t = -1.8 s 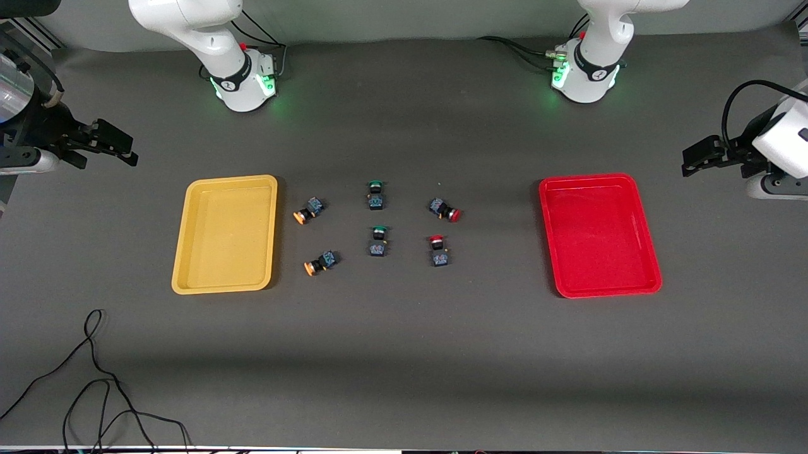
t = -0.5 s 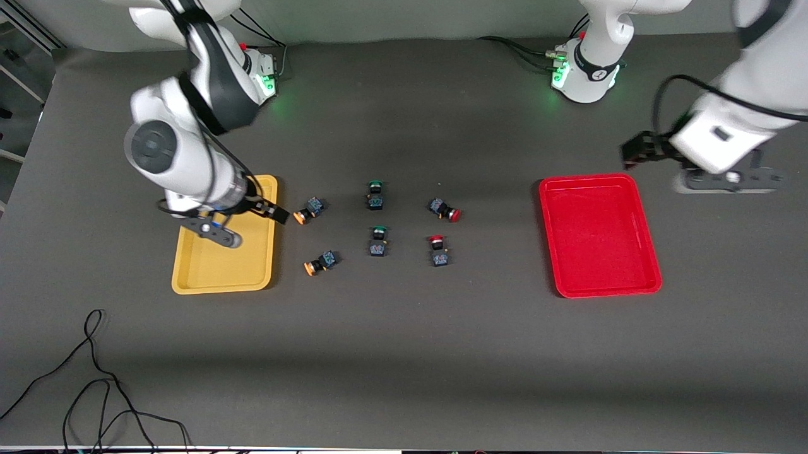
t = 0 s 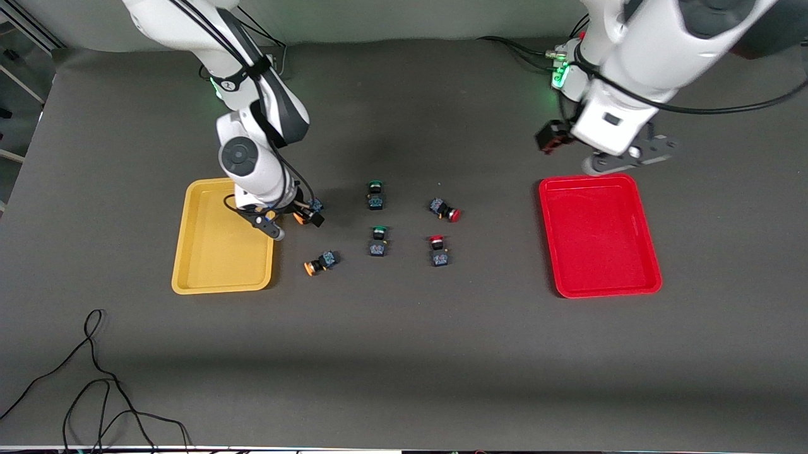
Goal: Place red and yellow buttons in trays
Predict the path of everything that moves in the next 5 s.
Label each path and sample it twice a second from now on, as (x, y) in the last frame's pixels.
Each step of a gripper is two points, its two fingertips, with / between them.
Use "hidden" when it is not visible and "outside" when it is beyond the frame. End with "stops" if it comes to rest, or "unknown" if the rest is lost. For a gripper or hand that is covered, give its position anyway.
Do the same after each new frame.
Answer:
yellow push button: (308, 211) (308, 211) (308, 211) (308, 211) (255, 204) (229, 204) (232, 210) (232, 212) hidden hidden hidden
red push button: (444, 209) (444, 209) (444, 209) (444, 209) hidden hidden hidden hidden (558, 204) (573, 225) (576, 232)
robot's left gripper: (546, 150)/(592, 137) (467, 155)/(498, 126) (437, 185)/(461, 155) (442, 207)/(462, 180) (440, 219)/(458, 194) (441, 222)/(457, 198) (445, 219)/(452, 209) (472, 223)/(481, 213) (558, 217)/(571, 211) (582, 236)/(594, 234) (572, 239)/(596, 235)
robot's right gripper: (292, 205)/(317, 223) (300, 207)/(323, 225) (298, 203)/(319, 219) (305, 208)/(314, 216) (254, 197)/(265, 204) (224, 204)/(234, 210) (225, 206)/(238, 214) (215, 209)/(240, 226) (249, 226)/(276, 249) (296, 248)/(320, 272) (309, 255)/(330, 278)

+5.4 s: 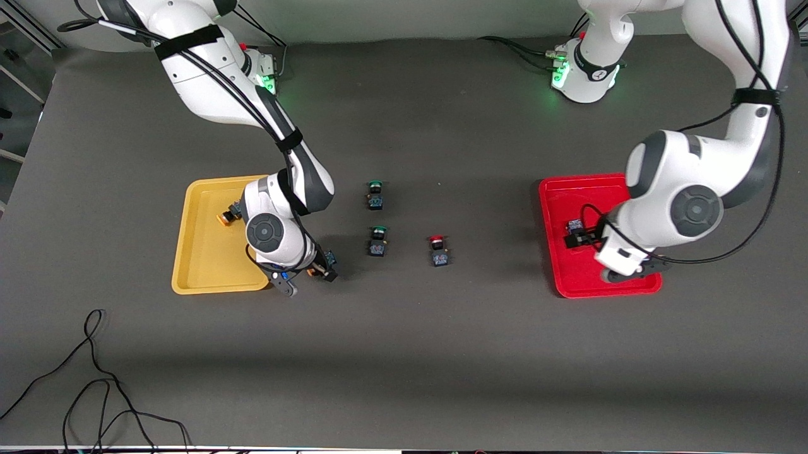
yellow push button: (321, 264) (317, 263) (271, 249) (249, 252) (231, 257) stops
red push button: (438, 251) (438, 251) hidden hidden hidden hidden (626, 232) (622, 241) stops
robot's left gripper: (572, 241)/(608, 231) (482, 251)/(520, 249) (427, 251)/(461, 254) (425, 254)/(452, 253) (433, 257)/(447, 254) (510, 240)/(526, 236) (626, 235)/(642, 233) (611, 243)/(626, 242) (632, 237)/(670, 236) (685, 191)/(733, 190) (694, 159)/(748, 161)
robot's right gripper: (311, 252)/(330, 273) (317, 256)/(327, 266) (274, 243)/(285, 253) (223, 246)/(234, 254) (229, 253)/(240, 261) (219, 250)/(242, 266) (191, 231)/(218, 246) (136, 194)/(178, 198) (115, 179)/(159, 182) (113, 185)/(157, 187) (109, 193)/(155, 195)

